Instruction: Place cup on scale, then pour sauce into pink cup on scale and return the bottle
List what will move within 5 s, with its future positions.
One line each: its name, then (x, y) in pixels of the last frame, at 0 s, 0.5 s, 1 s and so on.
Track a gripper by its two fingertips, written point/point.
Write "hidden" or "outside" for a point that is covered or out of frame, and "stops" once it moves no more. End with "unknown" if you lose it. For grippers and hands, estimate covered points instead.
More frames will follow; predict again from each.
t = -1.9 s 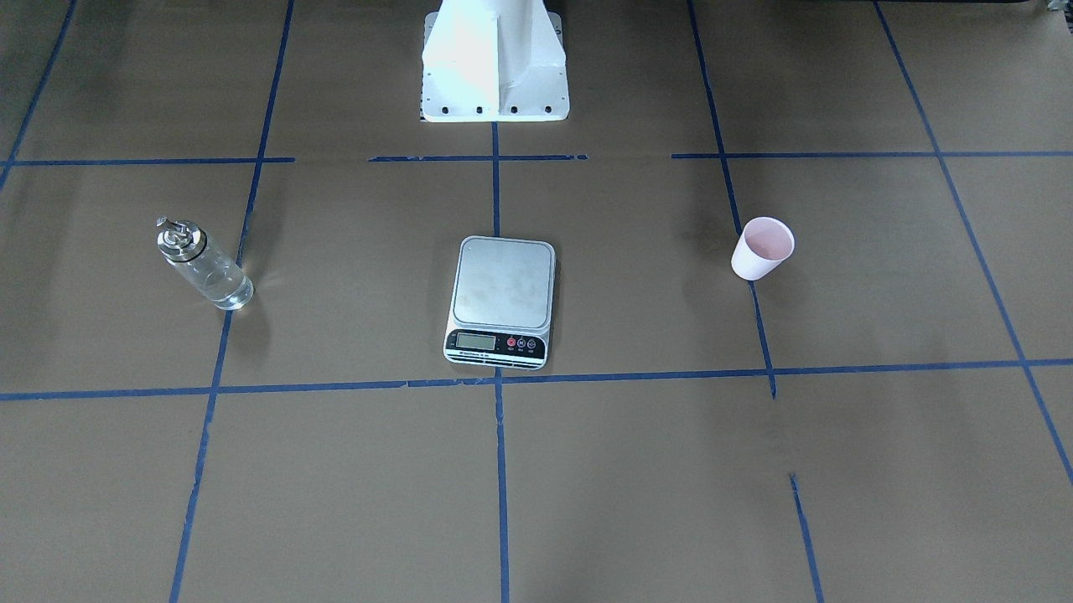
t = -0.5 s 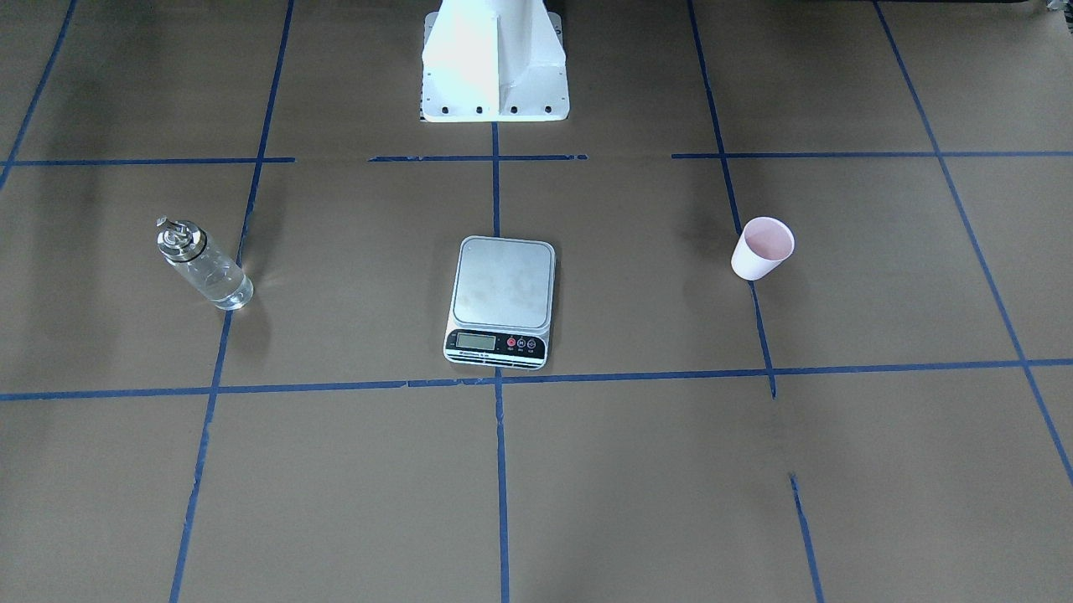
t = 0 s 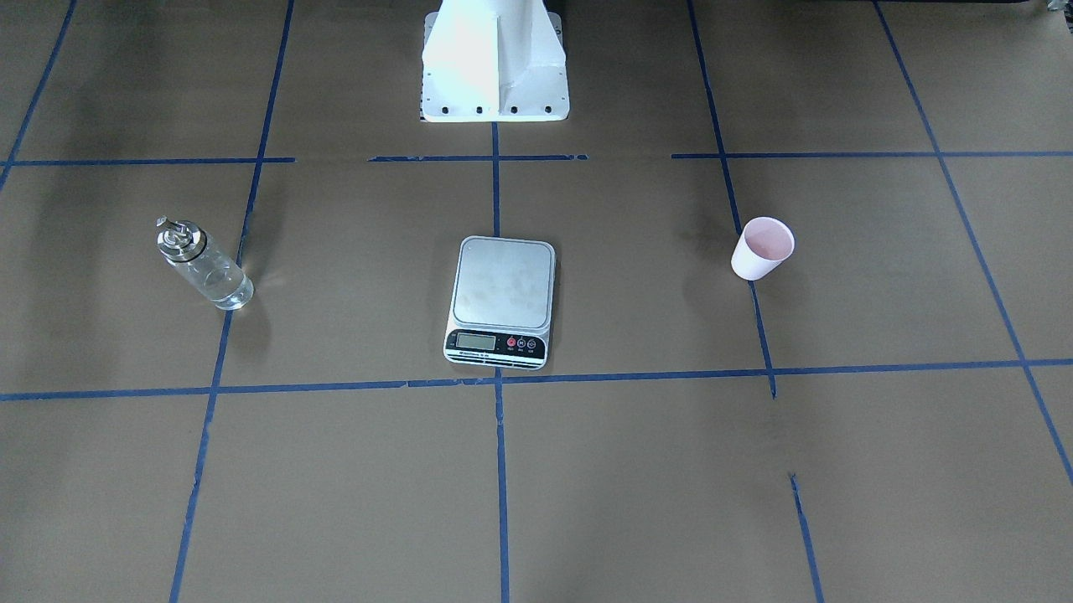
pink cup: (761, 248) (761, 248) (761, 248) (761, 248) (761, 248) (728, 253) (675, 260) (622, 267) (553, 267) (501, 266) (498, 265)
robot's left gripper: outside (1006, 257)/(940, 230) (866, 258)/(819, 252) (821, 248)/(785, 245) (801, 245)/(783, 243) (784, 238)/(783, 238) (740, 248)/(739, 248) (603, 265)/(601, 265) (534, 263)/(532, 263) (530, 259)/(529, 259) (528, 257)/(525, 257)

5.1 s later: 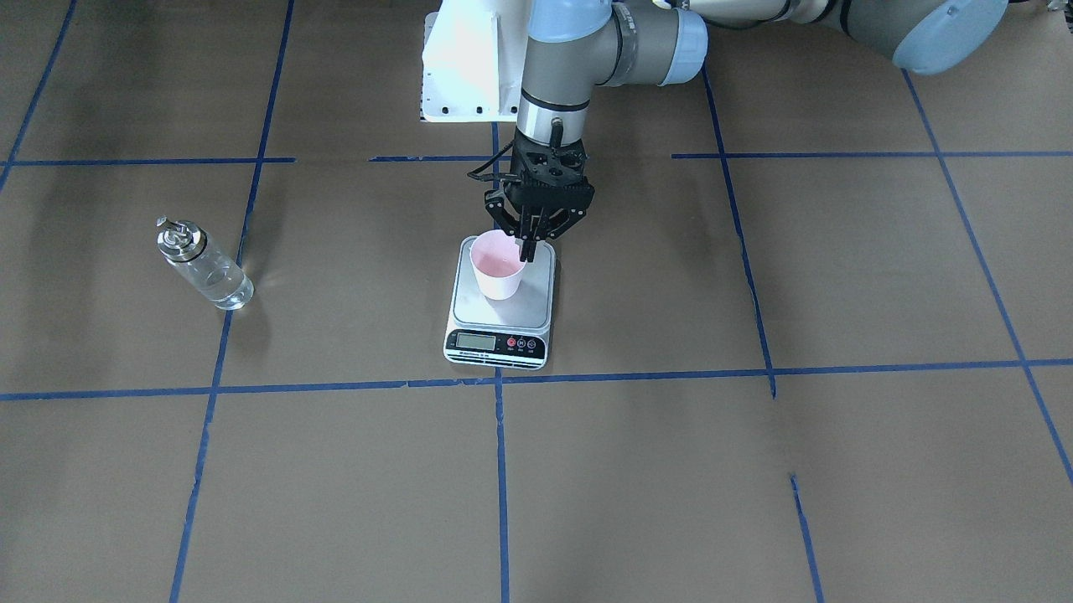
robot's left gripper: (528, 257)/(524, 257) (544, 255)/(510, 251) (629, 240)/(562, 224) (869, 284)/(788, 259) outside outside outside stops
robot's right gripper: outside outside outside (42, 228)/outside (142, 176)/(63, 193) (206, 182)/(131, 194) (203, 180)/(131, 192) (215, 217)/(148, 227) (233, 242)/(169, 251) (238, 252)/(173, 260) (254, 254)/(189, 264)

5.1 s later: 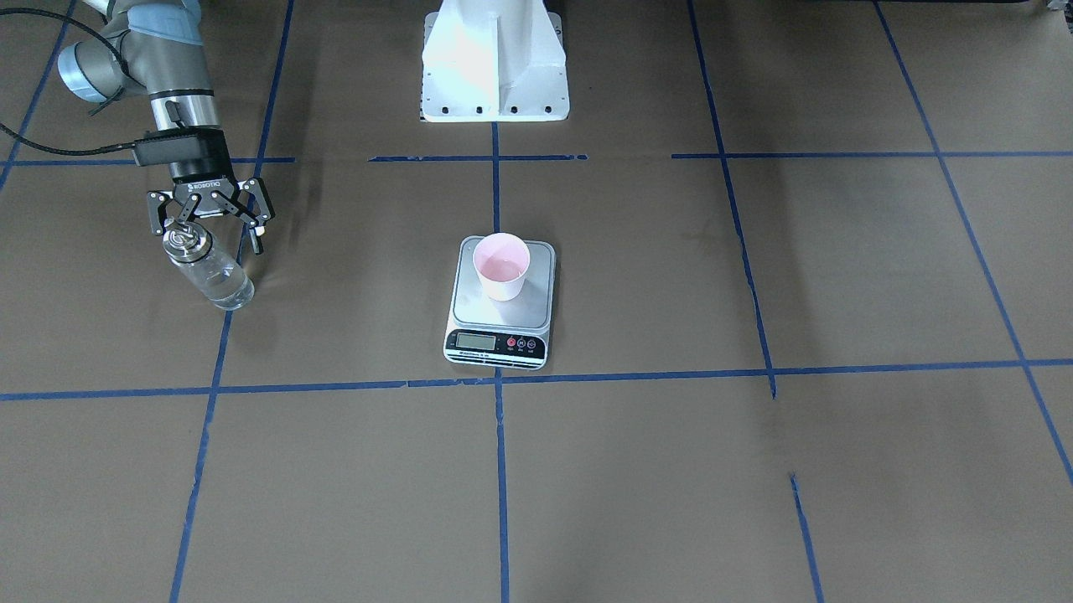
clear glass bottle with metal spout: (210, 268) (209, 269) (208, 269) (208, 270) (209, 270) (210, 270) (211, 271) (212, 273) (241, 276) (285, 280) (329, 284)
robot's right gripper: (256, 255)/(191, 264) (254, 259)/(188, 268) (249, 263)/(183, 271) (246, 266)/(180, 274) (240, 270)/(173, 277) (243, 274)/(179, 282) (234, 282)/(187, 287) (243, 287)/(193, 293) (274, 295)/(223, 303) (297, 316)/(243, 323) (346, 306)/(299, 302)

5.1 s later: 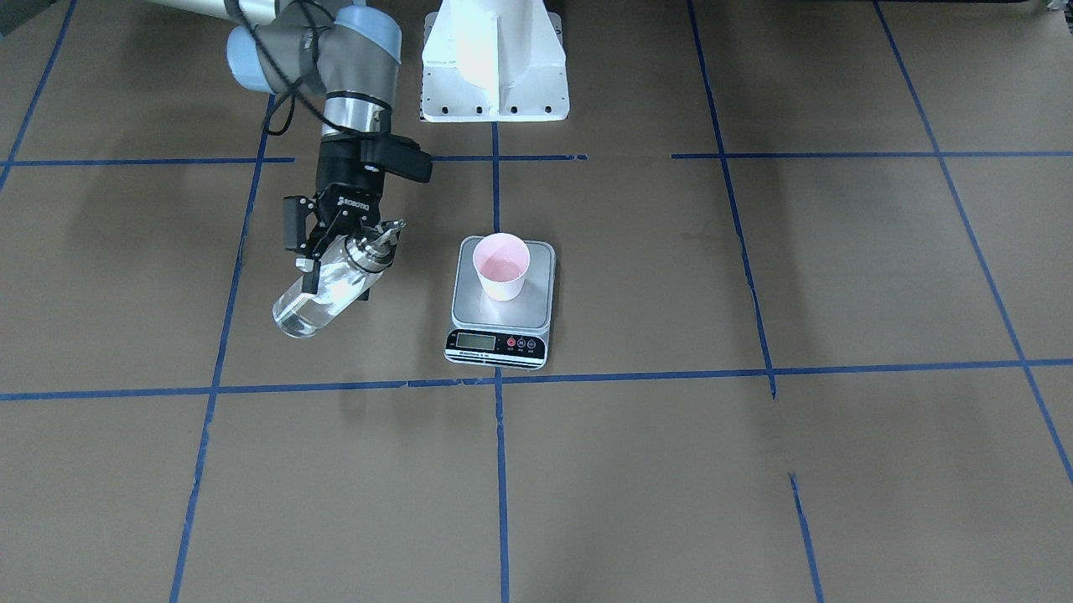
clear glass bottle with metal spout: (334, 285) (354, 283) (374, 282) (376, 281) stops
robot's right gripper: (353, 302)/(307, 296) (393, 282)/(364, 267) (398, 296)/(379, 280) (383, 301)/(371, 282) (383, 299)/(375, 278) (384, 297)/(379, 276) stops

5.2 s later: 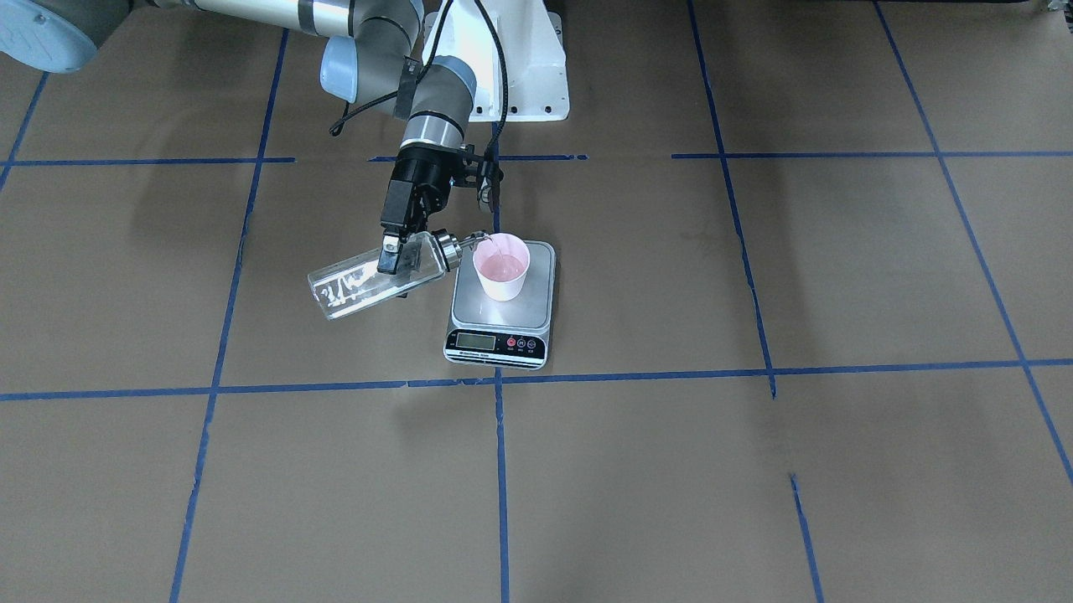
clear glass bottle with metal spout: (382, 275) (393, 275) (403, 276) (398, 274) (353, 264) (307, 255) (284, 256) (268, 260) (253, 263) (237, 267) (232, 268)
robot's right gripper: (394, 295)/(386, 273) (413, 294)/(391, 277) (429, 292)/(391, 284) (431, 288)/(382, 290) (383, 274)/(330, 277) (321, 267)/(268, 270) (302, 270)/(250, 273) (287, 274)/(236, 276) (258, 280)/(209, 280) stops

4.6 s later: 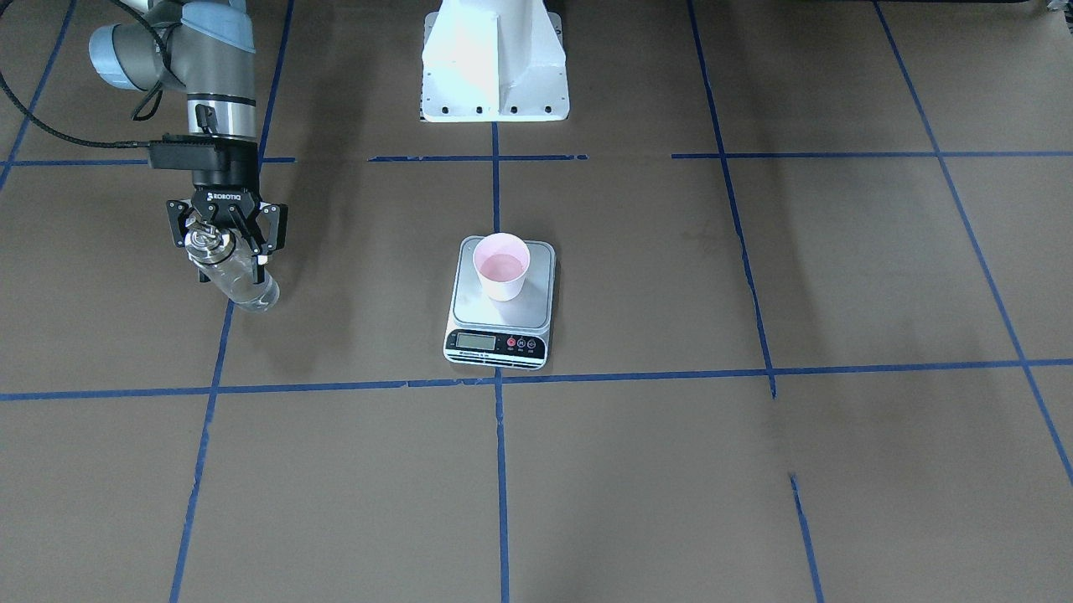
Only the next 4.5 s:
robot's right gripper: (253, 284)/(206, 282) (254, 282)/(207, 280) (248, 285)/(202, 282) (247, 287)/(201, 284) (251, 285)/(196, 281) (260, 279)/(195, 275) (275, 263)/(209, 261) (263, 249)/(199, 246) (208, 241)/(139, 234) (114, 266)/(31, 252)

